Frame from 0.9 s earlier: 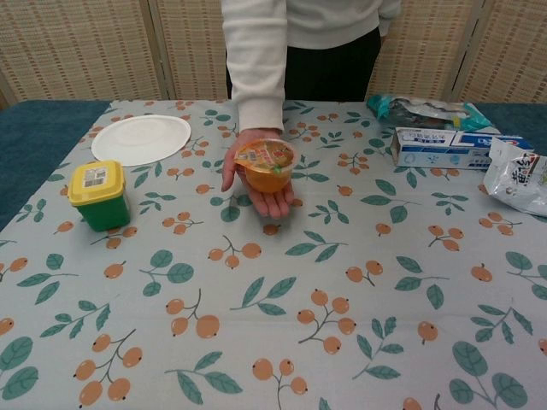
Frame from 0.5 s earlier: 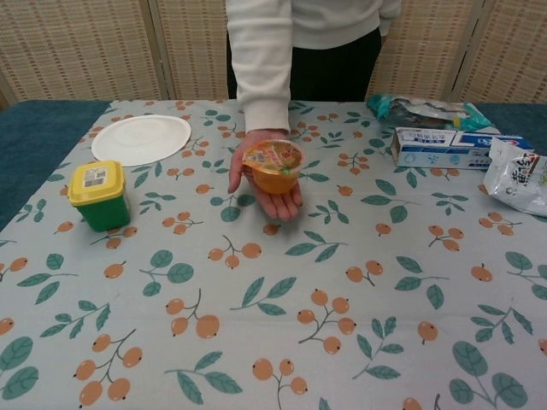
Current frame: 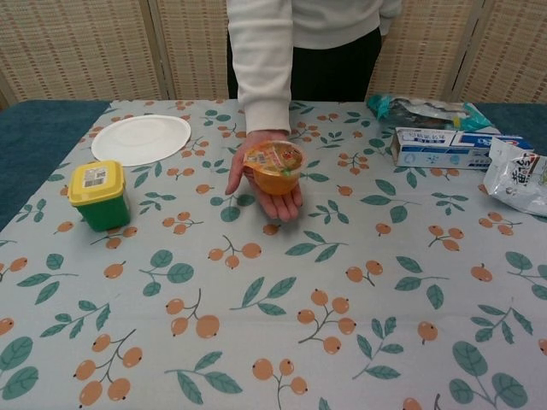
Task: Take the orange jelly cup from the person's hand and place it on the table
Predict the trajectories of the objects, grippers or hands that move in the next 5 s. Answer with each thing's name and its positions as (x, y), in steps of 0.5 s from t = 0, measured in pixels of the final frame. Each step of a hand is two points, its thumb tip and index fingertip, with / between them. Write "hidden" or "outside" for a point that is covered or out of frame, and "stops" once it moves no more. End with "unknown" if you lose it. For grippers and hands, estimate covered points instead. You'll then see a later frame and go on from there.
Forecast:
orange jelly cup: (276, 167) (278, 168) (278, 168) (278, 169) (277, 169) (273, 169) (269, 172) (270, 162) (315, 121) (386, 150) (403, 186)
person's hand: (228, 193)/(274, 218) (231, 195)/(276, 219) (227, 195)/(276, 220) (225, 194)/(276, 220) (225, 194)/(275, 220) (221, 194)/(272, 219) (219, 195)/(269, 224) (216, 195)/(267, 227) (213, 193)/(265, 226) (212, 191)/(266, 225) (211, 189)/(264, 222)
five-fingered robot hand: outside (515, 150)/(447, 43) (391, 157)/(321, 66) (321, 179)/(256, 96) (293, 186)/(236, 113) (283, 193)/(229, 124) (273, 195)/(232, 145) (268, 181)/(239, 143) (312, 139)/(283, 99) (384, 168)/(353, 130) (401, 205)/(366, 164)

